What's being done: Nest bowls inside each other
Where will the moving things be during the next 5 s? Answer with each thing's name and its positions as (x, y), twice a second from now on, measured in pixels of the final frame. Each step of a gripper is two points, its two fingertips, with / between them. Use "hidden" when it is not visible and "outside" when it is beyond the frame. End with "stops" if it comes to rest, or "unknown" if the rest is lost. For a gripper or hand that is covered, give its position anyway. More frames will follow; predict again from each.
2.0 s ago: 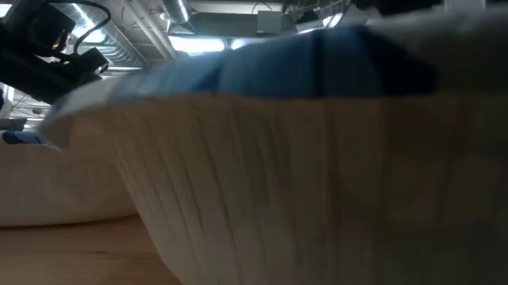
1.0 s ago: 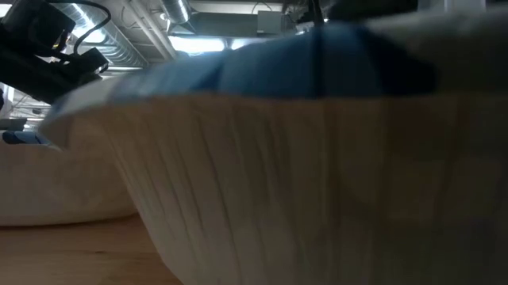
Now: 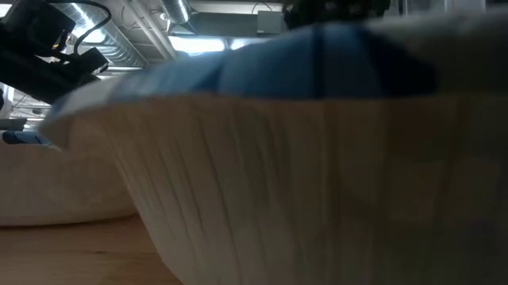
paper bowl with blue patterned rim: (314, 170) (314, 170) (309, 166) (286, 146) (282, 176) (251, 119) (259, 52) (287, 61) (333, 92) (346, 139) (347, 154)
right gripper: outside outside (335, 161)/(357, 161) (341, 174)/(353, 174) (341, 164)/(350, 164) (314, 86)/(320, 86) (295, 36)/(301, 37) (316, 45)/(320, 46) (363, 78)/(367, 79) (377, 121)/(381, 122) (369, 121)/(376, 123)

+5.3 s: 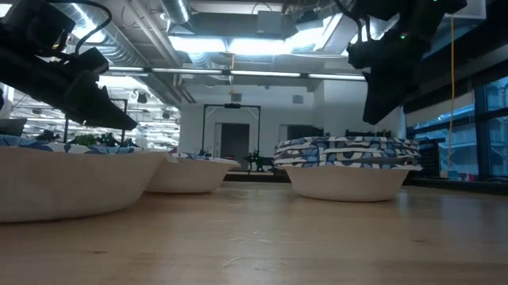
paper bowl with blue patterned rim: hidden hidden hidden hidden hidden hidden hidden hidden hidden (262, 96) (306, 108)
left gripper: (132, 129)/(136, 124) (132, 129)/(136, 124) (145, 101)/(149, 96) (162, 98)/(165, 95) (152, 120)/(158, 118) (143, 142)/(150, 140) (133, 165)/(143, 163) (169, 136)/(177, 133) (205, 106)/(210, 103) (244, 86)/(248, 82) (286, 97)/(290, 93)
right gripper: (364, 120)/(373, 124) (363, 78)/(371, 82) (347, 67)/(352, 74) (348, 72)/(352, 79) (347, 72)/(351, 79) (346, 72)/(350, 79) (345, 71)/(349, 79) (348, 77)/(352, 84) (350, 82)/(354, 89) (352, 87)/(357, 94) (354, 90)/(359, 97)

